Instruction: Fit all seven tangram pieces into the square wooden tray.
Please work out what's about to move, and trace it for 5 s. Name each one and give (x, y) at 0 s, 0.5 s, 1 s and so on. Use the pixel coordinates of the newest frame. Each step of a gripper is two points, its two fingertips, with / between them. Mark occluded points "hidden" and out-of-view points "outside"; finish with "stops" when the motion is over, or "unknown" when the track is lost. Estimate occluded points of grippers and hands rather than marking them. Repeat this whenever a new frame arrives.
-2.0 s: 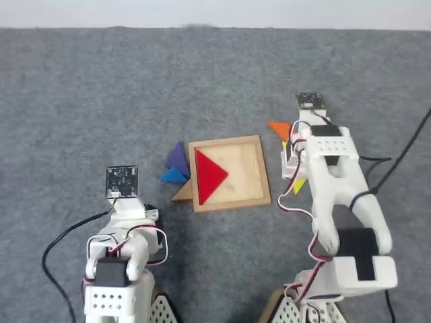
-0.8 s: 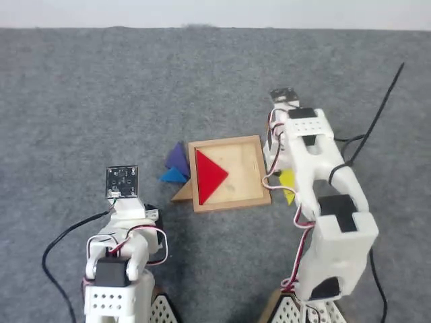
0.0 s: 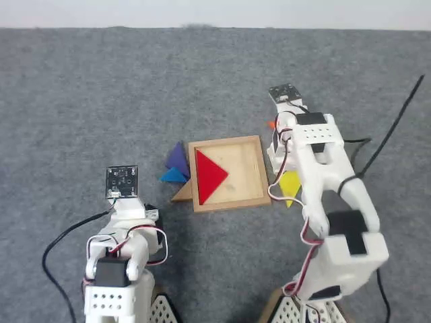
yellow triangle: (294, 179) (292, 182) (284, 205) (290, 210) (297, 215) (302, 219) (303, 223) (301, 222) (304, 212) (308, 203) (264, 154)
brown triangle: (184, 193) (184, 193) (181, 193) (178, 193) stops
right gripper: (286, 164)/(298, 159) (281, 166)/(294, 161) (269, 188)/(282, 183) (280, 193)/(293, 188) (292, 198)/(303, 194) (298, 204)/(308, 201) (292, 208)/(305, 205) (290, 203)/(304, 199) (296, 194)/(307, 191) (302, 186)/(310, 183) (263, 139)/(271, 139)

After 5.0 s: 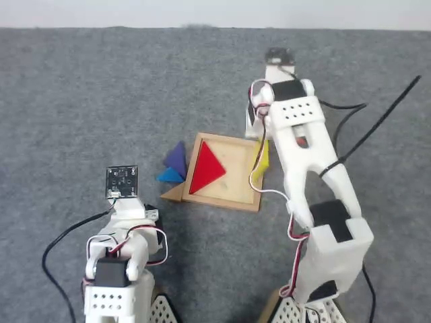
yellow triangle: (264, 154) (254, 158) (243, 161) (259, 158) (250, 135) (237, 143) (238, 155) (240, 159) (240, 158) (238, 157) (233, 149)
right gripper: (263, 139)/(271, 139) (254, 143)/(262, 144) (246, 147)/(253, 149) (264, 145)/(271, 148) (256, 122)/(263, 126) (243, 129)/(250, 133) (250, 129)/(260, 134) (252, 159)/(261, 158) (247, 179)/(253, 174) (242, 177)/(248, 172) (230, 168)/(236, 163)

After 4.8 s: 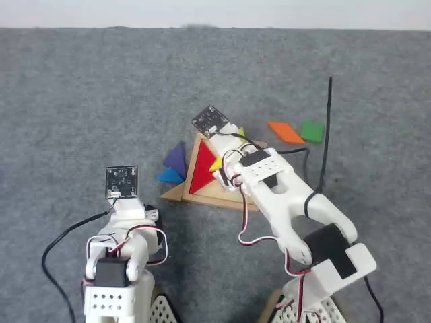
yellow triangle: (234, 153) (232, 143) (232, 146) (233, 149) (236, 154) (237, 156) (233, 154) stops
right gripper: (233, 172)/(239, 168) (226, 161)/(232, 157) (226, 139)/(233, 135) (237, 136)/(244, 132) (248, 143)/(255, 139) (258, 155)/(265, 152) (256, 161)/(263, 158) (254, 167)/(261, 163) (261, 177)/(268, 174) (263, 179)/(271, 176) (259, 175)/(269, 171)

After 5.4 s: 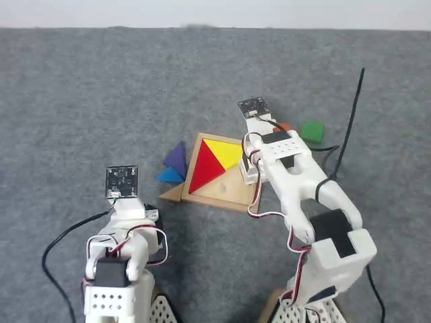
yellow triangle: (230, 153) (232, 156) (235, 158) stops
orange parallelogram: (286, 133) hidden hidden hidden hidden (293, 136) (292, 133) (262, 161) (243, 181) (243, 180) (230, 199)
square wooden tray: (225, 173) (232, 176) (238, 179) (242, 181) stops
red triangle: (205, 168) (211, 173) (217, 179) (220, 182) stops
right gripper: (256, 172)/(267, 168) (261, 167)/(271, 163) (267, 162)/(276, 158) (275, 147)/(286, 142) (279, 136)/(293, 129) (288, 136)/(299, 128) (285, 133)/(296, 125) (257, 165)/(266, 157) (241, 188)/(250, 178) (242, 187)/(250, 178) (234, 205)/(237, 192)

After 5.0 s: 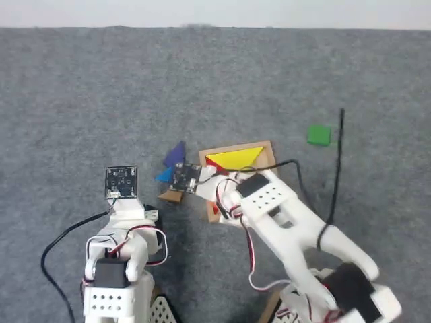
right gripper: (234, 205)/(237, 192) (235, 205)/(238, 192) (238, 207)/(241, 194) (239, 206)/(242, 193) (236, 206)/(240, 192) (239, 206)/(242, 191) (240, 199)/(246, 186) (241, 195)/(249, 185) (249, 192)/(256, 185) (260, 183)/(268, 177) (274, 190)/(281, 185)

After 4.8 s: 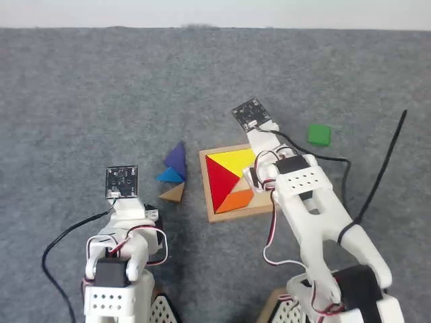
left gripper: (128, 223)/(147, 217) (127, 214)/(142, 215) (127, 205)/(138, 213) (143, 188)/(156, 198) (153, 185)/(166, 196) (160, 186)/(174, 197) (167, 187)/(181, 198) (168, 188)/(181, 198) (170, 189)/(181, 197) (168, 188)/(180, 194) (157, 179)/(168, 186)
right gripper: (260, 181)/(267, 175) (295, 204)/(303, 201) (329, 227)/(338, 226) (326, 235)/(335, 234) (326, 237)/(334, 236) stops

